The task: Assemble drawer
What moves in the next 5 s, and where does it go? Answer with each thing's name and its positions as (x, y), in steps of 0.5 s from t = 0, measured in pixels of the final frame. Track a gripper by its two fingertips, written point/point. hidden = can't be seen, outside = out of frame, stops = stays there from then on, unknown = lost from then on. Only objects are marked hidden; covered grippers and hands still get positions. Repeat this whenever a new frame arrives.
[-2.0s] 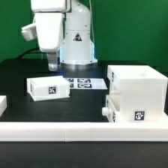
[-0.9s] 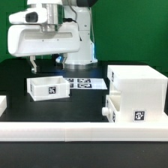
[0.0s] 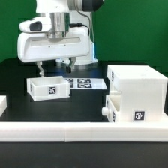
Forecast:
white drawer tray with knob: (48, 88) (48, 88) (48, 88) (50, 89) (52, 86) (53, 81) (56, 78) (62, 81) (66, 83) (70, 85) (75, 89)
gripper: (46, 76)/(67, 74) (49, 87)/(68, 83) (53, 90)/(69, 87) (62, 88)/(65, 88) (63, 88)/(64, 88) (68, 75)/(69, 75) (67, 74)/(69, 74) (67, 76)/(67, 75) (65, 76)/(66, 76) (72, 80)/(72, 79) (72, 82)/(72, 82)

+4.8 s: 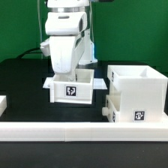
white drawer tray with knob: (72, 86) (80, 93) (85, 95) (92, 95) (93, 95) (95, 95) (97, 95) (99, 95) (99, 96) (101, 96) (102, 96)
gripper: (72, 81)/(72, 81) (74, 87)/(74, 86) (77, 90)/(77, 89) (84, 91)/(84, 90) (85, 91)/(85, 90) (88, 91)/(88, 90) (88, 91)/(88, 90) (90, 91)/(90, 91) (91, 93)/(91, 92) (92, 92)/(92, 92) (96, 92)/(96, 92)

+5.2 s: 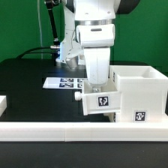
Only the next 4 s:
white drawer tray with knob: (103, 96) (103, 95) (107, 95) (107, 95) (107, 95) (107, 95) (107, 95) (121, 94) (132, 94)
gripper: (97, 92)/(97, 92) (95, 92)/(95, 91) (96, 92)/(95, 92) (97, 92)/(95, 89) (87, 75)/(82, 69) (59, 81)/(54, 73) (70, 95)/(64, 85) (89, 100)/(83, 90) (100, 100)/(93, 89)

